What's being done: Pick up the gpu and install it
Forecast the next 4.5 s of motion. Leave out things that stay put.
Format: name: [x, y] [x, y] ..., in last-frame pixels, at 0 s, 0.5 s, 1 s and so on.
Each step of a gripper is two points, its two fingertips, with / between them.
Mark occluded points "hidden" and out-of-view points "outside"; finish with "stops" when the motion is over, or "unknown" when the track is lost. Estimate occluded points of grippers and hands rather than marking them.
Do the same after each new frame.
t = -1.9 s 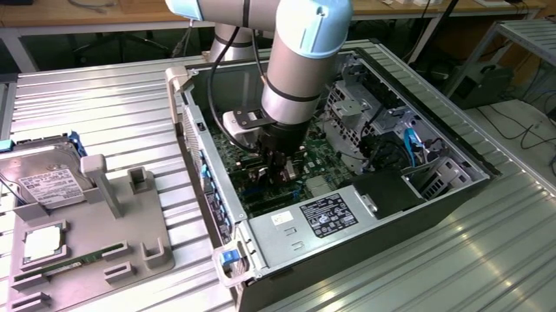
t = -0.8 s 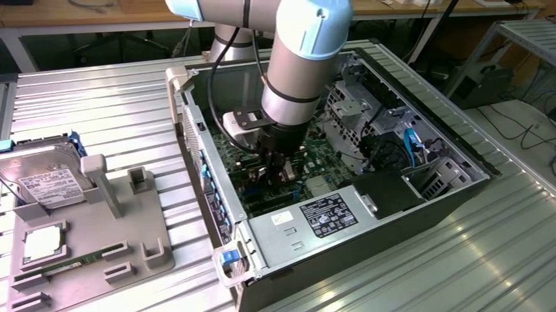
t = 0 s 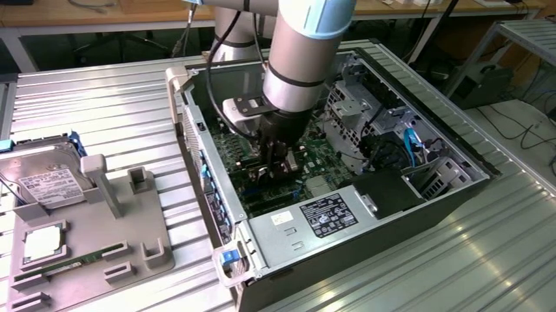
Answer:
gripper: [265, 167]/[271, 179] [266, 159]/[272, 170] [267, 153]/[273, 165] [268, 154]/[273, 163] [270, 158]/[270, 159] [270, 158]/[270, 159] [270, 158]/[270, 159] [270, 158]/[270, 159] [269, 158]/[269, 159] [263, 159]/[263, 159]

